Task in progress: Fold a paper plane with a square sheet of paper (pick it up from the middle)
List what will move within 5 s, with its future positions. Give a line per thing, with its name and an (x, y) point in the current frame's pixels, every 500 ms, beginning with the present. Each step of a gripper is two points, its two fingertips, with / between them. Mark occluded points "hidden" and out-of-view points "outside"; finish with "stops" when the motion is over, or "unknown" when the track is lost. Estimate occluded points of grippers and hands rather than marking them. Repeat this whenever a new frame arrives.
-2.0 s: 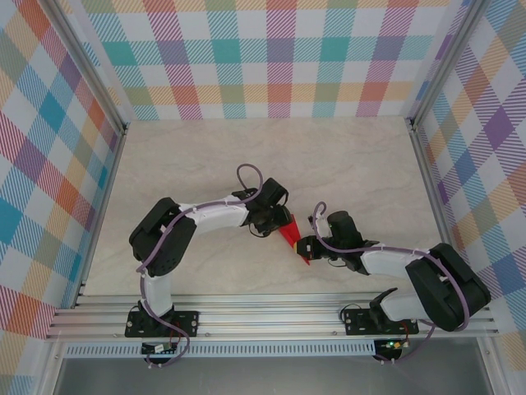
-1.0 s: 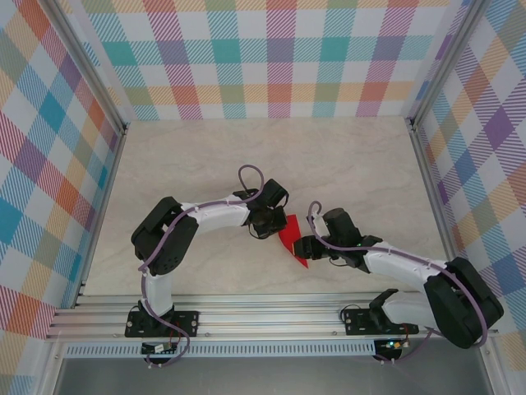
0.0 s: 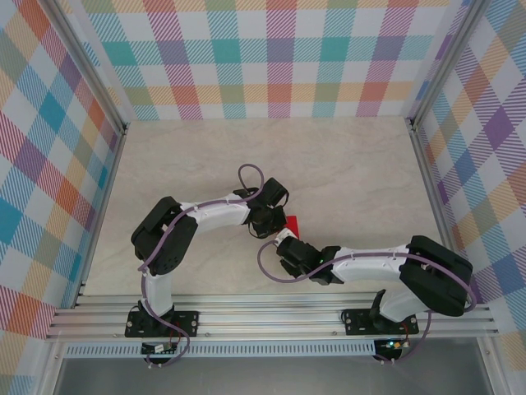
robot's left gripper: (279, 228)/(279, 228) (279, 229)/(279, 228) (266, 222)/(279, 216) (255, 225)/(267, 218) (271, 227)/(276, 224) (283, 233)/(288, 230) (282, 237)/(288, 235) (284, 235)/(290, 233) (284, 234)/(292, 231) (281, 227)/(292, 223) (287, 232)/(298, 229)

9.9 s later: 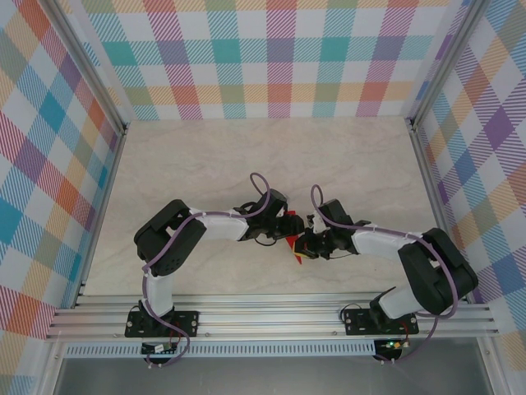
robot's right gripper: (294, 251)/(294, 251) (299, 256)/(299, 256) (300, 254)/(300, 254) (295, 255)/(295, 256) (297, 261)/(298, 261) (294, 254)/(296, 255) (296, 259)/(298, 259) (299, 262)/(300, 262) (302, 265)/(302, 265) (295, 249)/(297, 250) (295, 253)/(296, 253)

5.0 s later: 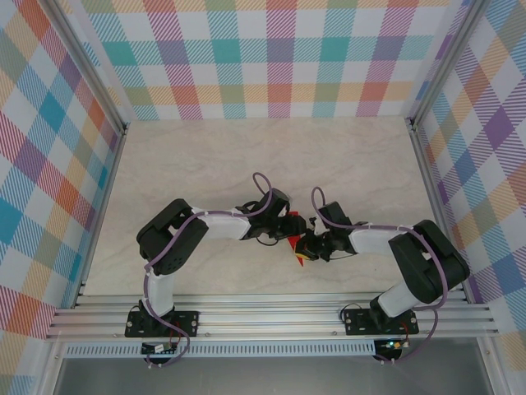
robot's left gripper: (294, 233)/(305, 230) (292, 228)/(302, 227) (285, 214)/(295, 213) (277, 195)/(288, 194) (275, 224)/(286, 223) (284, 233)/(295, 232) (291, 233)/(301, 231) (298, 239)/(308, 237) (297, 238)/(307, 236) (294, 234)/(304, 232) (287, 223)/(297, 220)

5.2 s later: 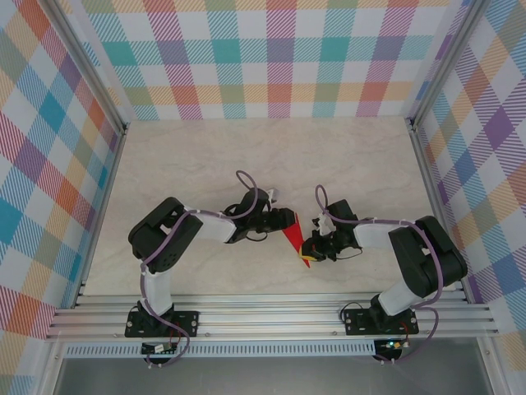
red paper plane: (293, 233) (293, 233) (293, 234) (293, 235) (293, 236) (293, 237) (292, 238) (290, 239) (286, 239) (283, 239) (281, 239)
robot's left gripper: (285, 221)/(294, 218) (274, 210)/(284, 207) (265, 206)/(277, 202) (276, 233)/(294, 229) (280, 235)/(286, 234) (276, 238)/(279, 238) (277, 238)/(279, 237) (272, 242)/(273, 241) (270, 243)/(272, 243) (267, 244)/(269, 243) (260, 238)/(265, 237)
robot's right gripper: (300, 256)/(300, 256) (300, 256)/(300, 256) (300, 244)/(305, 246) (317, 239)/(326, 242) (310, 242)/(320, 246) (298, 239)/(308, 243) (292, 242)/(301, 244) (289, 247)/(296, 247) (288, 250)/(297, 249) stops

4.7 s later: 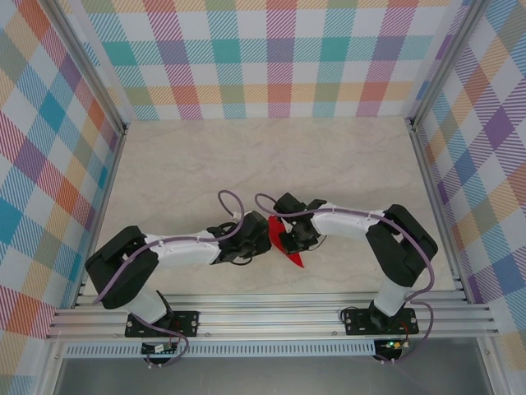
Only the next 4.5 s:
red paper plane: (282, 239) (280, 239) (280, 239) (282, 227) (286, 212) stops
robot's left gripper: (263, 244)/(267, 243) (259, 238)/(264, 237) (255, 239)/(260, 237) (247, 238)/(253, 236) (224, 238)/(233, 234) (215, 242)/(226, 238) (194, 234)/(222, 228) (139, 218)/(169, 205) (156, 206)/(185, 200) (161, 200)/(189, 195)
robot's right gripper: (289, 250)/(292, 249) (288, 251)/(295, 248) (286, 252)/(292, 249) (288, 239)/(289, 239) (288, 219)/(289, 219) (284, 220)/(290, 220) (287, 192)/(318, 191) (356, 204)/(385, 208) (348, 194)/(376, 194) (345, 193)/(372, 193)

